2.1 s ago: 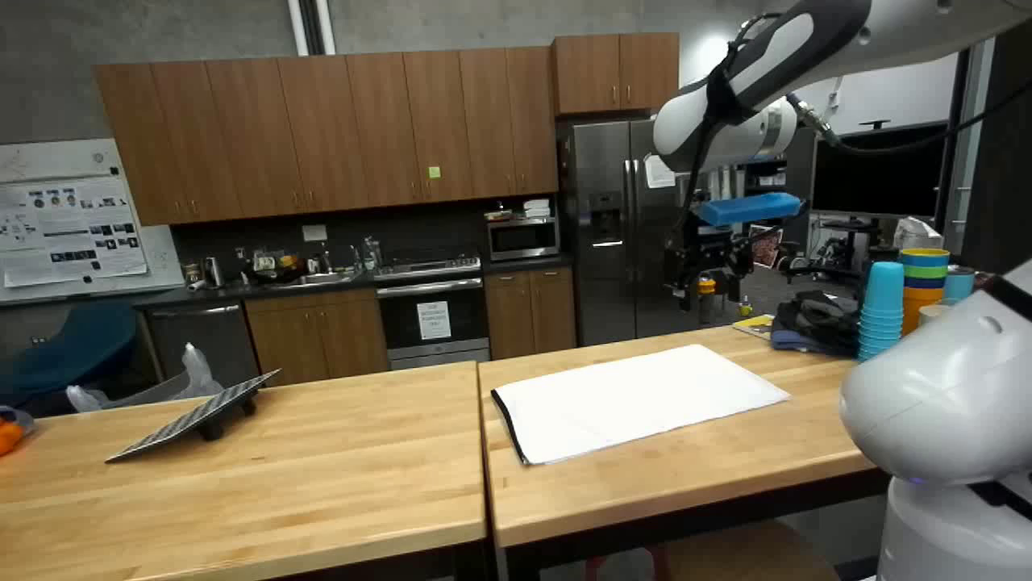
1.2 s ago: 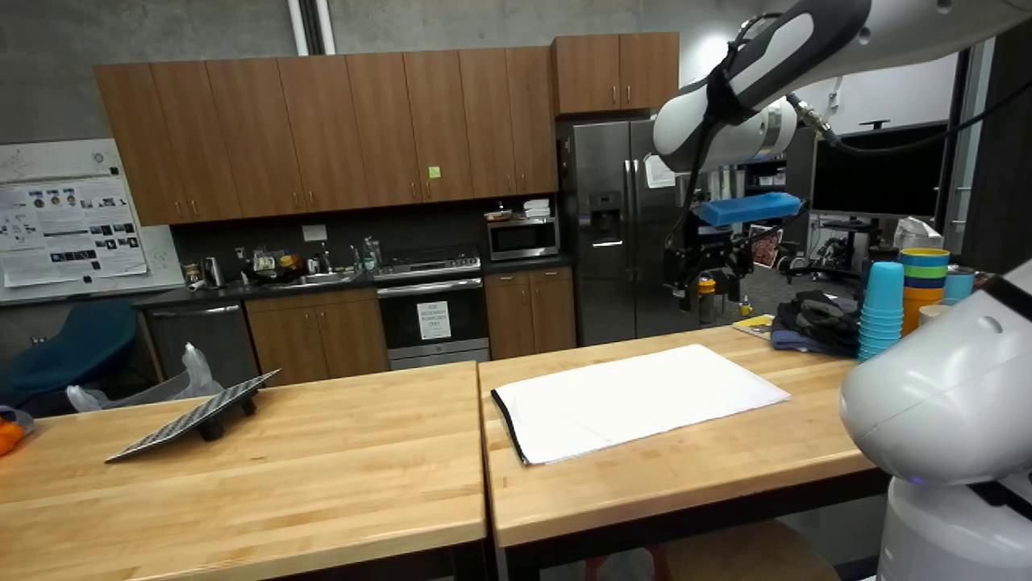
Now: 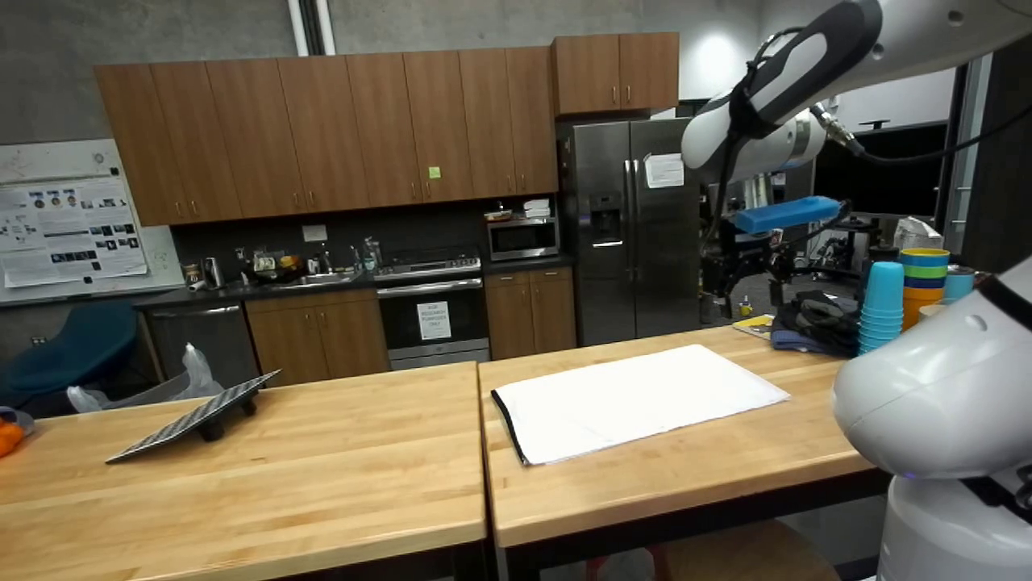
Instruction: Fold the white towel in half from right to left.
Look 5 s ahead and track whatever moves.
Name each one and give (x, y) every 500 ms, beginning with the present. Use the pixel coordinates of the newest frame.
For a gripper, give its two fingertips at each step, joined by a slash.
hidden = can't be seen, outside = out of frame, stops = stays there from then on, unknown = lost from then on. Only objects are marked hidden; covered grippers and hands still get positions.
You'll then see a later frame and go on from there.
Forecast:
gripper: (773, 309)/(727, 320) (819, 305)/(775, 321) (826, 316)/(792, 332) (811, 322)/(778, 334) (772, 302)/(739, 318) (773, 303)/(740, 319) (791, 306)/(758, 324) (777, 321)/(742, 333) (749, 332)/(715, 339) (763, 347)/(731, 354) (778, 356)/(747, 365)

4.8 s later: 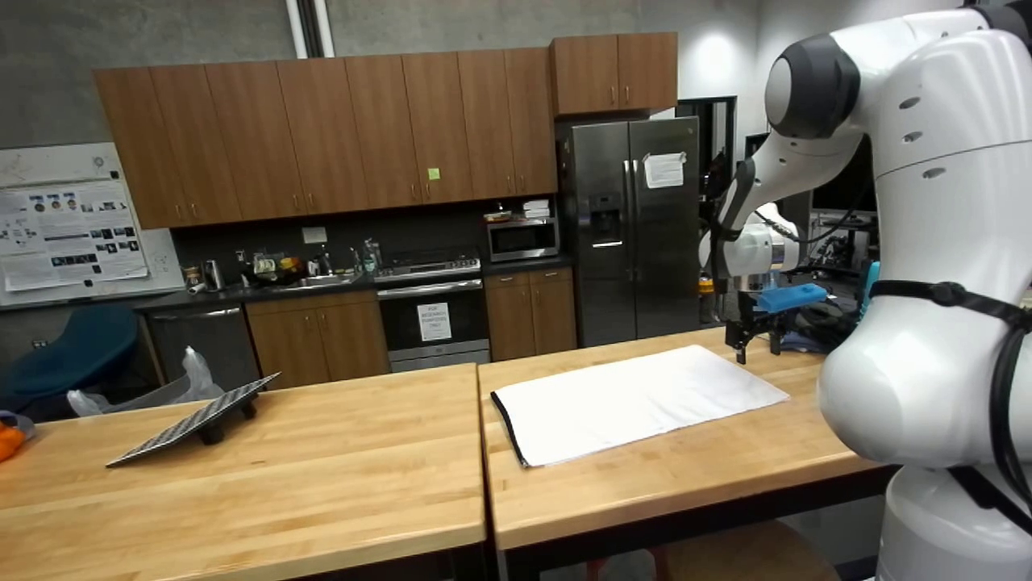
gripper: (775, 355)/(743, 364) (777, 351)/(744, 361) (775, 361)/(742, 371) (785, 371)/(750, 380) (781, 370)/(746, 377) (774, 369)/(739, 375) (773, 372)/(738, 378) (769, 377)/(739, 383) (754, 377)/(743, 379) (747, 375)/(746, 375) (749, 342)/(749, 342)

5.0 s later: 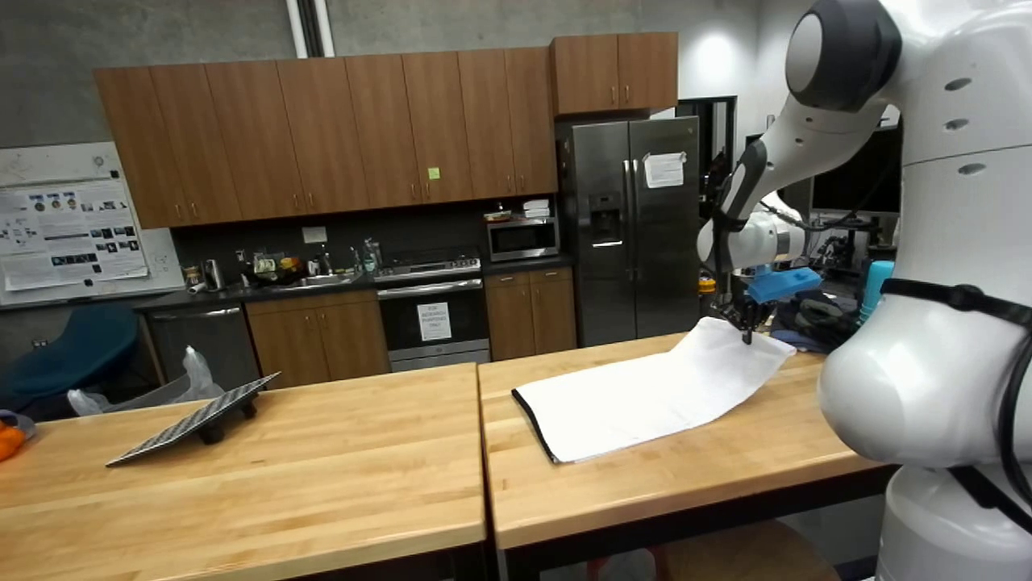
white towel: (648, 395) (660, 388) (657, 386) (652, 384) (647, 382) (641, 382) (635, 382) (626, 386) (618, 390) (612, 395) (610, 399)
gripper: (749, 342)/(749, 342) (747, 310)/(746, 310) (718, 299)/(717, 300) (689, 292)/(689, 293) (664, 293)/(664, 294) (653, 295)/(653, 296) (641, 297)/(641, 297) (625, 305)/(625, 306) (608, 319)/(608, 319) (589, 334)/(588, 334) (574, 341)/(572, 345)

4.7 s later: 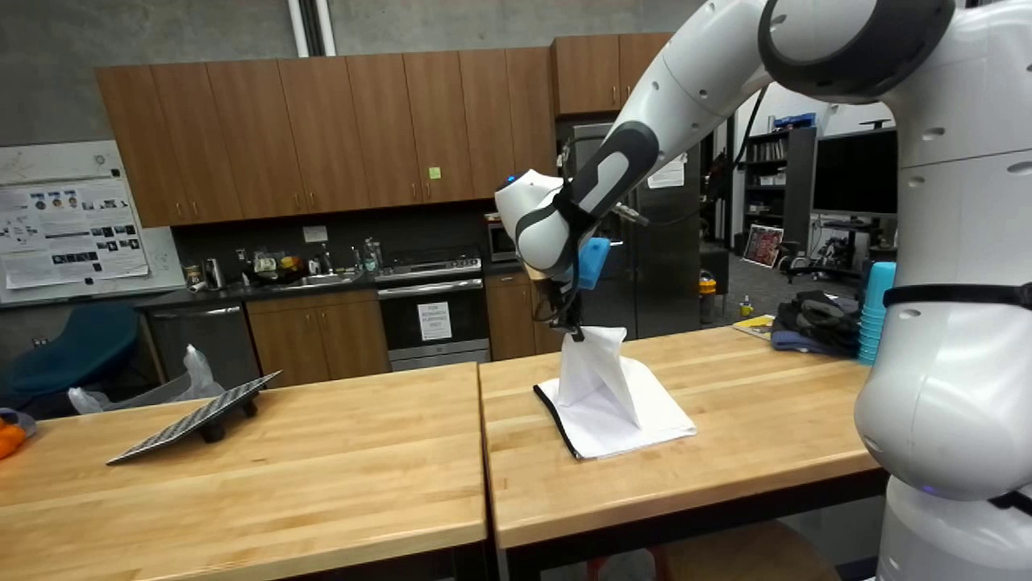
gripper: (580, 339)/(580, 340) (574, 339)/(571, 348) (574, 338)/(571, 347) (574, 338)/(571, 347) (574, 338)/(571, 347) (574, 338)/(571, 347) (574, 338)/(571, 347) (574, 338)/(571, 347) (571, 337)/(565, 353) (560, 341)/(534, 364) (554, 346)/(523, 365)

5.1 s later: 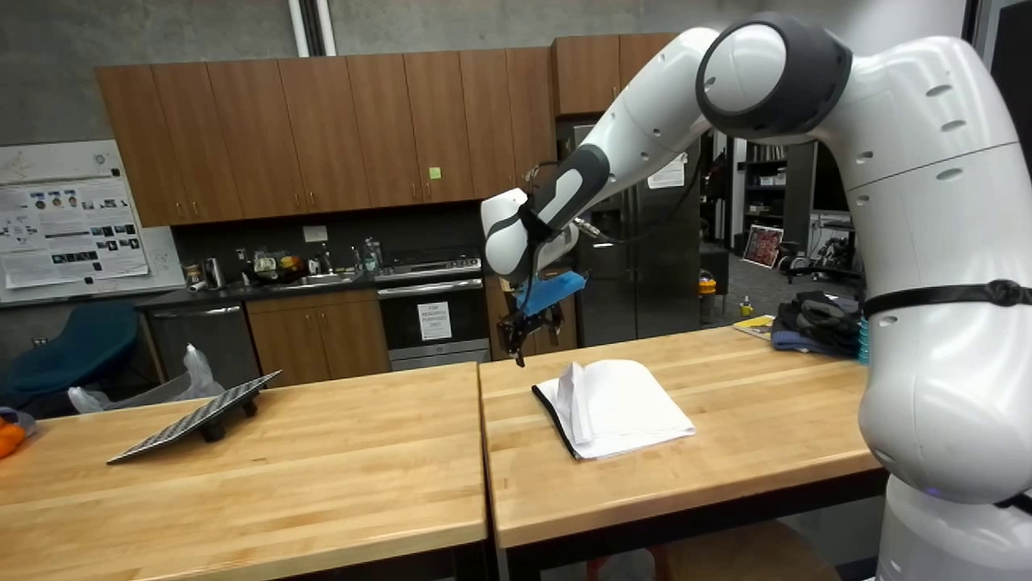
white towel: (614, 407) (614, 407) (614, 407) (614, 407) (614, 407) (614, 407) (614, 407) (614, 407) (608, 408) (594, 408) (589, 408)
gripper: (554, 347)/(522, 365) (555, 353)/(528, 374) (562, 356)/(540, 379) (571, 357)/(550, 381) (563, 363)/(543, 388) (576, 364)/(558, 390) (577, 366)/(563, 390) (568, 377)/(563, 386) (541, 386)/(540, 386) (524, 390)/(523, 390) (520, 389)/(518, 390)

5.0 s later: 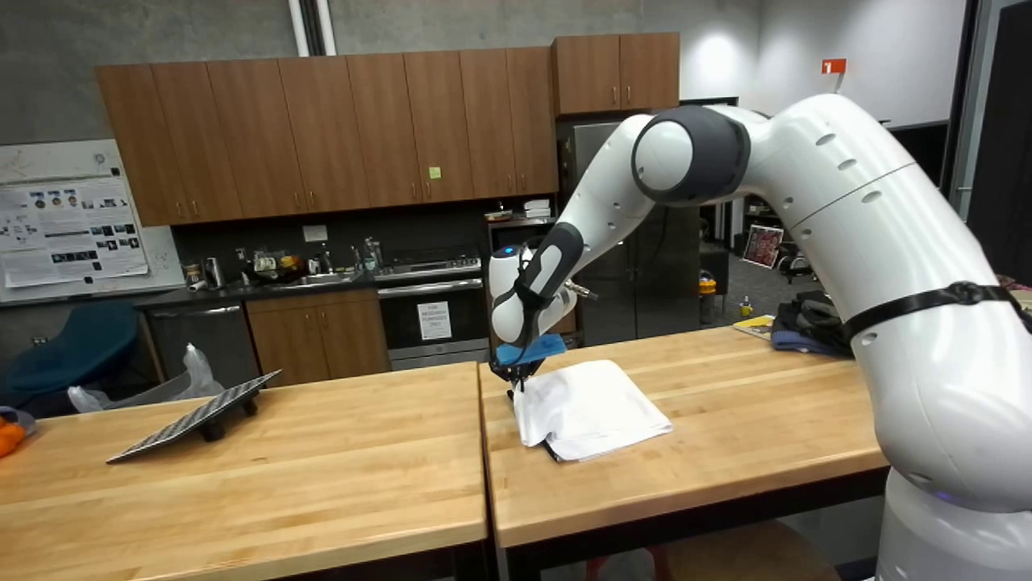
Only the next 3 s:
gripper: (520, 389)/(518, 390) (525, 390)/(515, 392) (525, 390)/(515, 392) (508, 376)/(483, 384) (489, 360)/(453, 373) (545, 352)/(508, 368) (603, 354)/(561, 370)

